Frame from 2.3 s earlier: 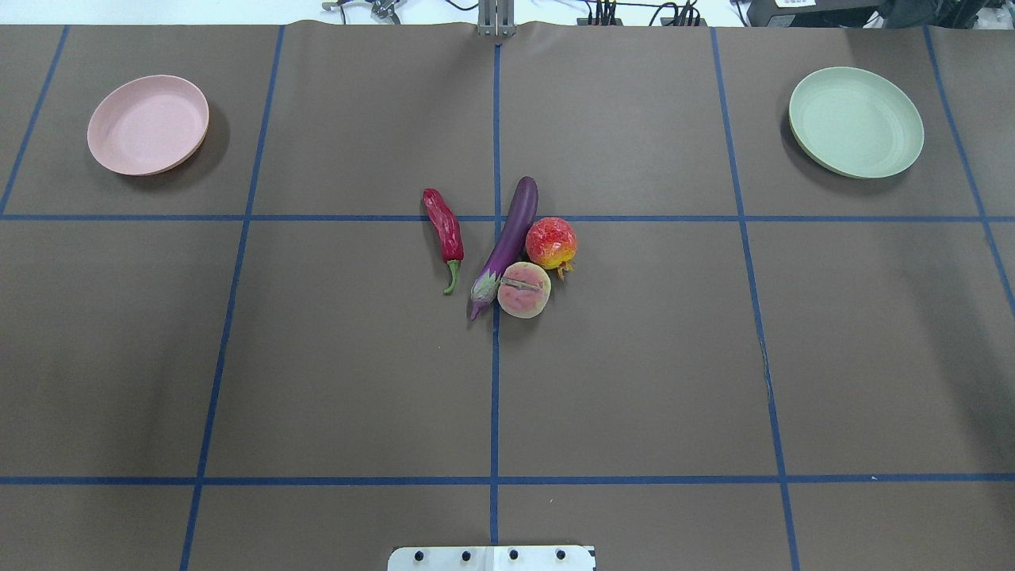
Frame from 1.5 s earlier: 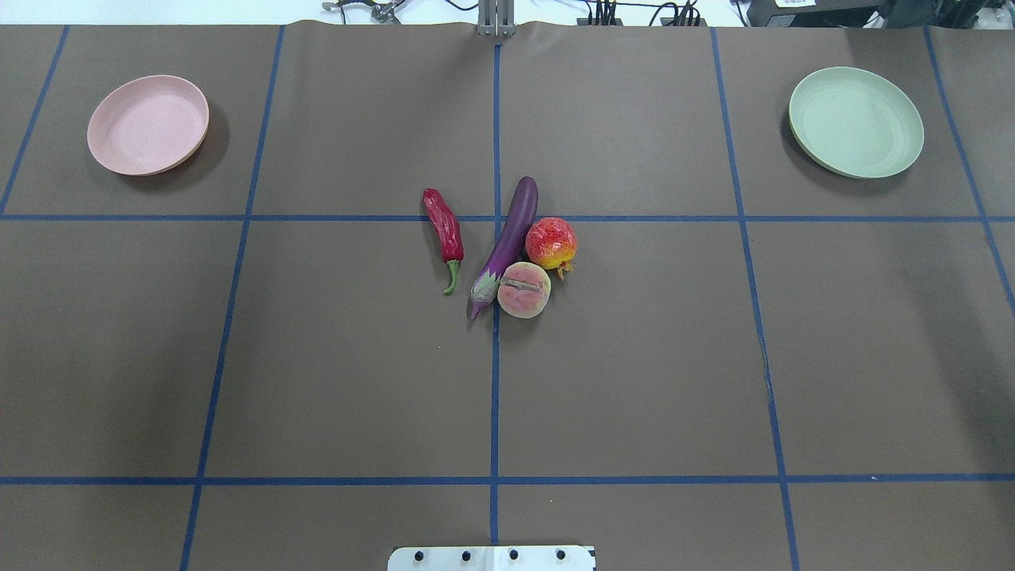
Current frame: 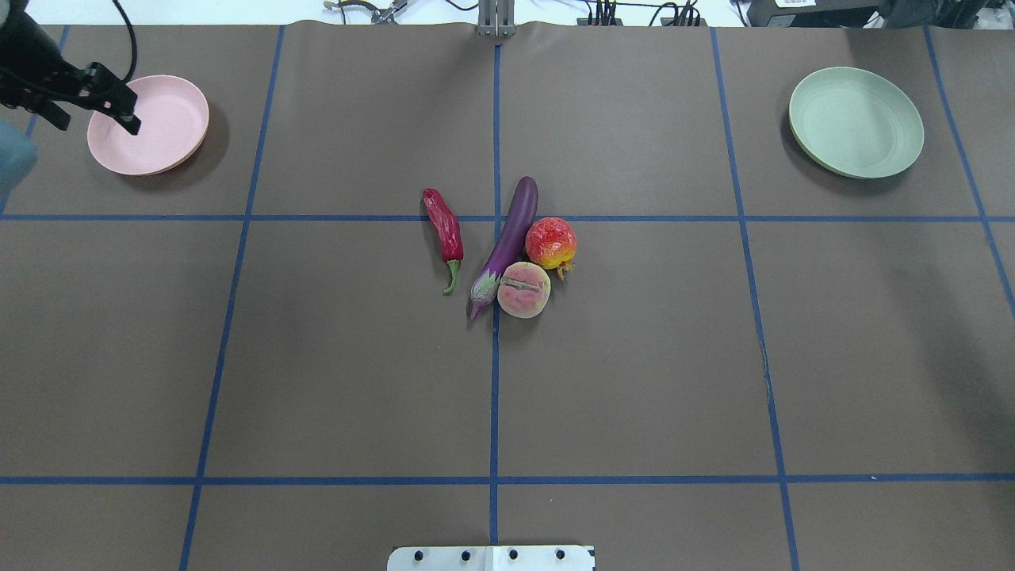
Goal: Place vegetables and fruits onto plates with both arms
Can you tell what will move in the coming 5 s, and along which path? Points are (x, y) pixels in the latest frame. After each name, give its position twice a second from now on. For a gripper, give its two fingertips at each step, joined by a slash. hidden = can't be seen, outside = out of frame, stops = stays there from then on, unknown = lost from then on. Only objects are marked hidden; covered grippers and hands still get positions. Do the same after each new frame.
red chili pepper: (444, 233) (444, 233) (444, 233) (444, 233) (443, 236) (441, 224) (424, 174) (342, 113) hidden hidden hidden
robot's left gripper: (78, 128)/(143, 133) (262, 181)/(327, 176) (385, 216)/(443, 205) (411, 229)/(464, 219) (424, 239)/(460, 232) (433, 228)/(454, 224) (416, 180)/(438, 174) (344, 118)/(366, 115) (231, 74)/(253, 75) (149, 62)/(172, 67) (133, 85)/(155, 90)
robot's right gripper: outside outside outside outside outside outside (992, 159)/outside (836, 124)/(898, 134) (668, 123)/(731, 139) (573, 139)/(633, 158) (540, 162)/(599, 179)

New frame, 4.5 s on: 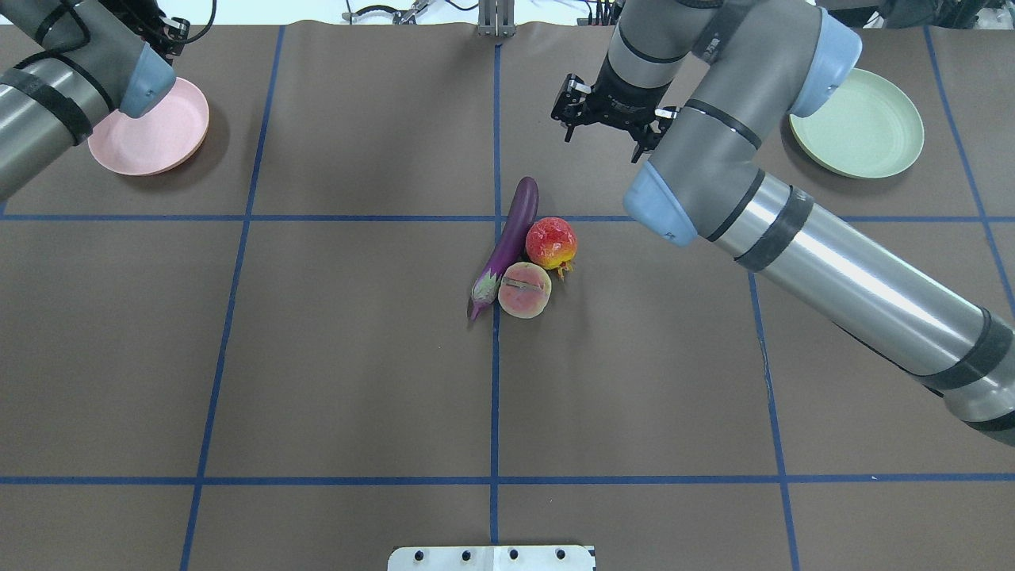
red pomegranate: (550, 244) (550, 244) (550, 244) (550, 244) (550, 244) (550, 244) (550, 244) (548, 244) (581, 196) (659, 153) (752, 114)
robot's left gripper: (148, 63)/(171, 67) (133, 85)/(155, 90) (119, 86)/(158, 97) (104, 72)/(163, 89) (109, 58)/(169, 76) (115, 60)/(176, 75) (112, 58)/(175, 73) (117, 50)/(181, 65) (196, 57)/(258, 64) (361, 126)/(422, 124) (453, 170)/(511, 168)
robot's right gripper: (571, 140)/(632, 158) (540, 163)/(599, 180) (528, 199)/(585, 213) (528, 223)/(584, 235) (529, 231)/(585, 242) (528, 231)/(581, 241) (524, 231)/(577, 242) (528, 235)/(572, 244) (546, 192)/(592, 205) (655, 124)/(703, 139) (761, 84)/(811, 90)

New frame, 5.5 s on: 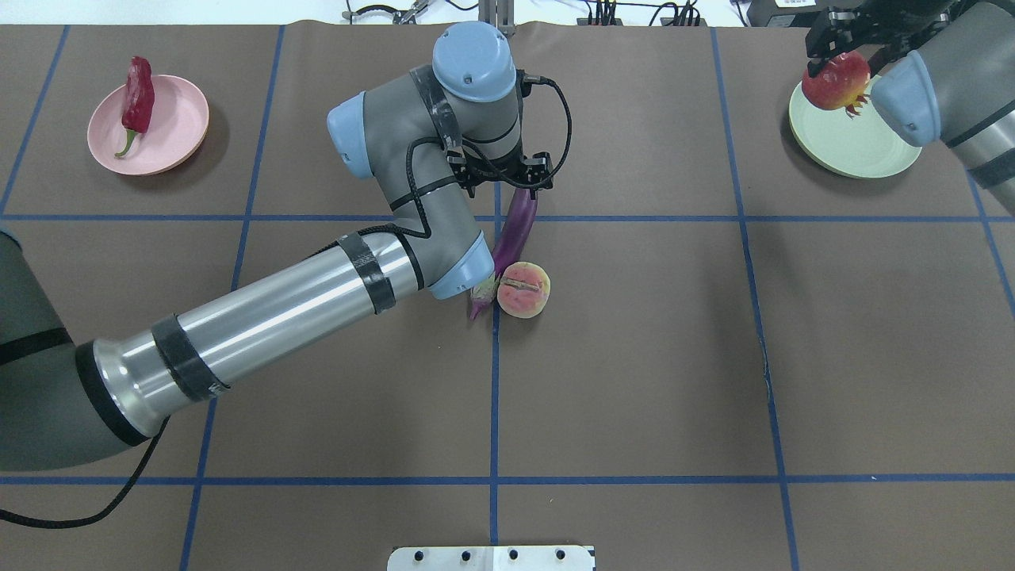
purple eggplant: (506, 246) (506, 246) (504, 242) (487, 208) (429, 131) (325, 50) hidden hidden hidden hidden (168, 111)
red pomegranate: (836, 79) (858, 77) (871, 75) (880, 77) (881, 87) (860, 115) hidden hidden hidden hidden (850, 144)
robot's left gripper: (475, 193)/(531, 195) (485, 215)/(539, 220) (498, 224)/(531, 226) (488, 189)/(512, 188) (433, 115)/(457, 116) (339, 33)/(364, 37) outside (143, 22)/(167, 29) (154, 71)/(177, 78) (146, 79)/(190, 93) (122, 28)/(183, 50)
robot's right gripper: (809, 75)/(860, 76) (834, 75)/(884, 74) (847, 73)/(896, 72) (859, 75)/(906, 72) (858, 88)/(904, 84) (831, 111)/(885, 105) (795, 102)/(850, 104) (736, 81)/(797, 96) (670, 103)/(733, 126) (614, 141)/(678, 165) (542, 213)/(606, 231)

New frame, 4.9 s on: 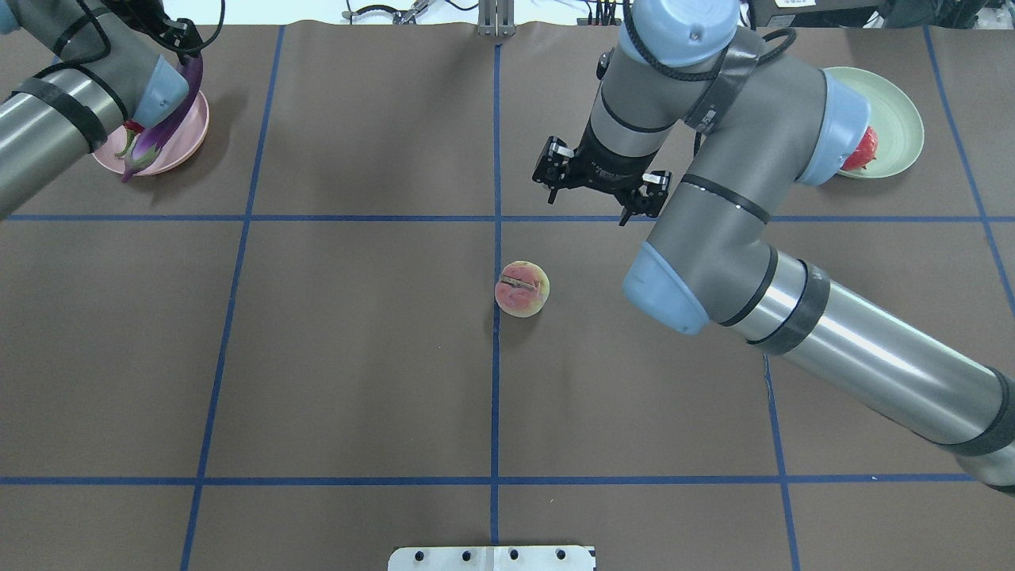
pink peach: (522, 289) (522, 289) (522, 289) (522, 289) (522, 289) (547, 241) (577, 185) (708, 105) (883, 43) (941, 58) (923, 96)
robot's left gripper: (126, 40)/(186, 61) outside/(174, 20) outside/(159, 12) outside/(156, 11) outside/(156, 11) outside/(157, 10) outside/(159, 11) (74, 22)/(140, 46) (23, 60)/(88, 84) outside/(21, 101) outside/(6, 104)
robot's right gripper: (555, 198)/(619, 218) (517, 244)/(578, 258) (496, 260)/(555, 273) (493, 271)/(551, 283) (494, 281)/(550, 291) (496, 281)/(546, 291) (522, 204)/(573, 218) (671, 93)/(726, 100) (859, 45)/(914, 39) (924, 65)/(971, 53) (893, 115)/(933, 101)

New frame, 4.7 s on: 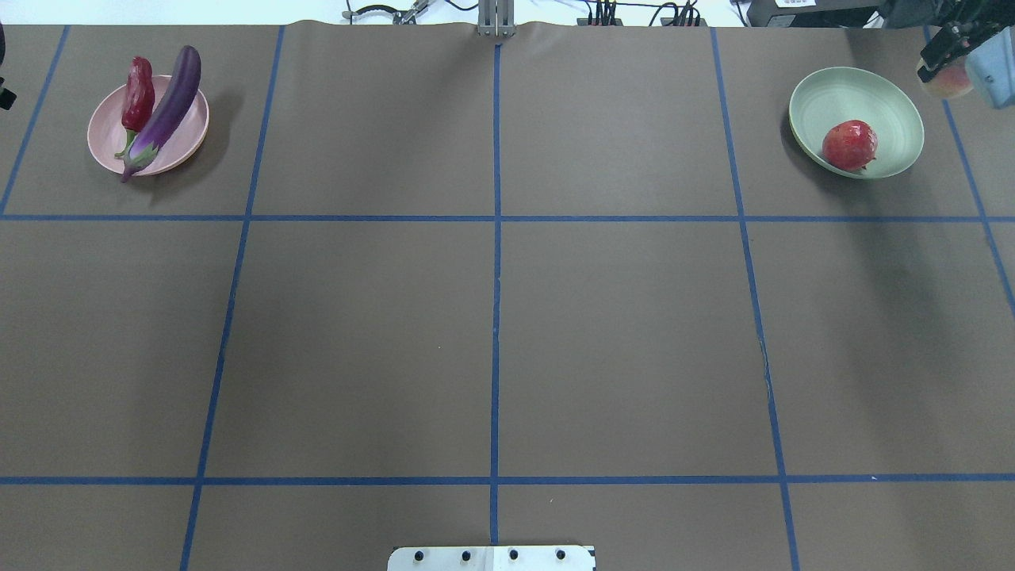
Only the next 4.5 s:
pink peach: (950, 70) (905, 113) (894, 127) stops
robot's left gripper: outside/(10, 103) outside/(5, 104) outside/(3, 100) outside outside outside outside outside stops
robot's right gripper: (918, 83)/(962, 70) (877, 128)/(917, 114) (883, 105)/(934, 91) (982, 59)/outside outside outside outside outside outside outside

